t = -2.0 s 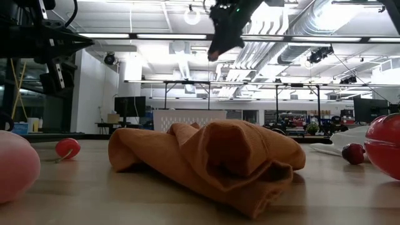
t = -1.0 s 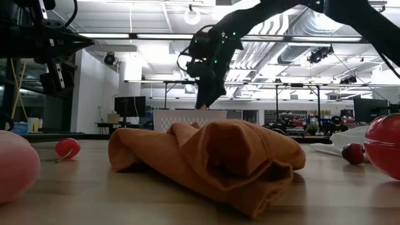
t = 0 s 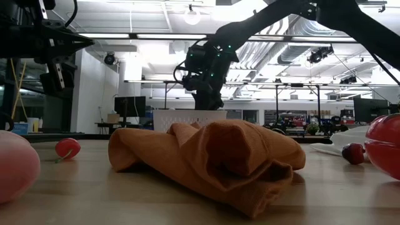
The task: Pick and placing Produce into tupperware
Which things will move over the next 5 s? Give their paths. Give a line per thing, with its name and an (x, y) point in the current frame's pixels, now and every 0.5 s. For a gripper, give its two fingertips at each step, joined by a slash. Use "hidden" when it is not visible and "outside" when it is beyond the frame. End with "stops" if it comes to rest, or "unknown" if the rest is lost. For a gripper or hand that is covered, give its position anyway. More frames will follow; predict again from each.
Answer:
robot's right gripper: (195, 123)/(198, 124) (195, 122)/(198, 124) (194, 122)/(198, 124) (191, 112)/(195, 115) (191, 80)/(195, 84) (200, 47)/(203, 52) (216, 11)/(220, 18) outside outside outside outside

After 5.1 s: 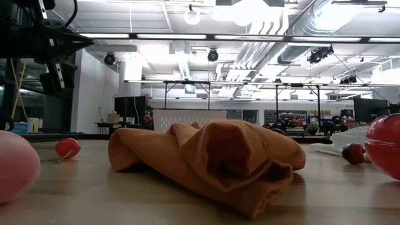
robot's right gripper: outside outside outside outside/(247, 0) (264, 29)/(265, 40) (288, 72)/(289, 81) (286, 105)/(289, 111) (286, 123)/(289, 127) (279, 122)/(283, 126) (280, 140)/(284, 143) (282, 142)/(284, 145)

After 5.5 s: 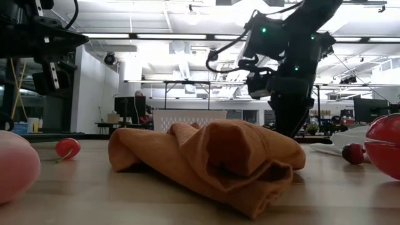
small red fruit: hidden hidden hidden hidden hidden (240, 46) (248, 30) (249, 29) (240, 40) (232, 51) (220, 71)
robot's right gripper: (280, 150)/(282, 151) (280, 154)/(282, 154) (261, 138)/(263, 140) (249, 103)/(251, 106) (231, 69)/(233, 73) (238, 45)/(240, 49) (246, 29)/(248, 33) (243, 27)/(244, 31) (237, 36)/(239, 39) (228, 53)/(229, 56) (213, 70)/(215, 73)

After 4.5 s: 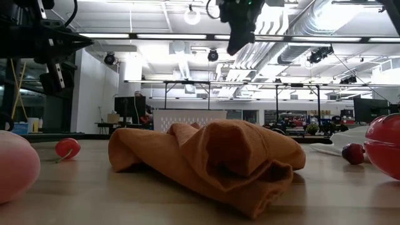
small red fruit: (232, 51) (220, 71) (209, 90) hidden hidden hidden hidden hidden hidden hidden hidden
robot's right gripper: (228, 53)/(229, 56) (213, 70)/(215, 73) (205, 92)/(207, 94) (199, 110)/(201, 112) (199, 122)/(201, 124) (198, 123)/(200, 124) (198, 123)/(202, 125) (187, 85)/(191, 88) (200, 71)/(204, 76) (196, 40)/(200, 46) (212, 4)/(214, 12)

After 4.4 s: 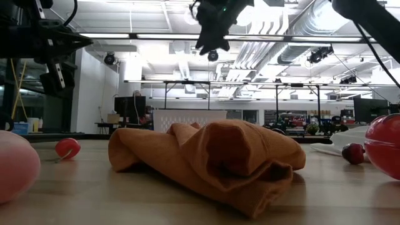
robot's left gripper: (89, 31)/(89, 31) (91, 32)/(91, 32) (93, 33)/(93, 33) (97, 35)/(97, 35) (97, 35)/(97, 35) (97, 35)/(97, 35) (91, 31)/(91, 31) (83, 27)/(83, 27) (83, 27)/(83, 27) (80, 23)/(80, 23) (80, 23)/(80, 23)
robot's right gripper: (196, 47)/(199, 53) (208, 10)/(210, 17) outside/(235, 5) outside/(256, 1) outside (317, 10)/(314, 25) (309, 5)/(309, 23) (319, 40)/(322, 50) (317, 65)/(330, 68) (318, 95)/(337, 98) (341, 116)/(362, 118)

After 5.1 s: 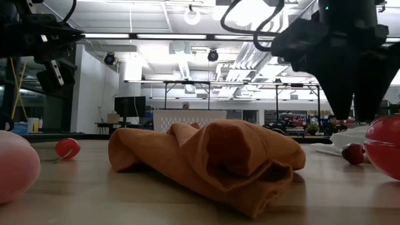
robot's right gripper: (345, 122)/(366, 123) (345, 143)/(367, 145) (341, 150)/(362, 152) (342, 150)/(364, 152) (342, 150)/(363, 152) (344, 155)/(366, 157) (345, 156)/(365, 157) (347, 156)/(359, 157) stops

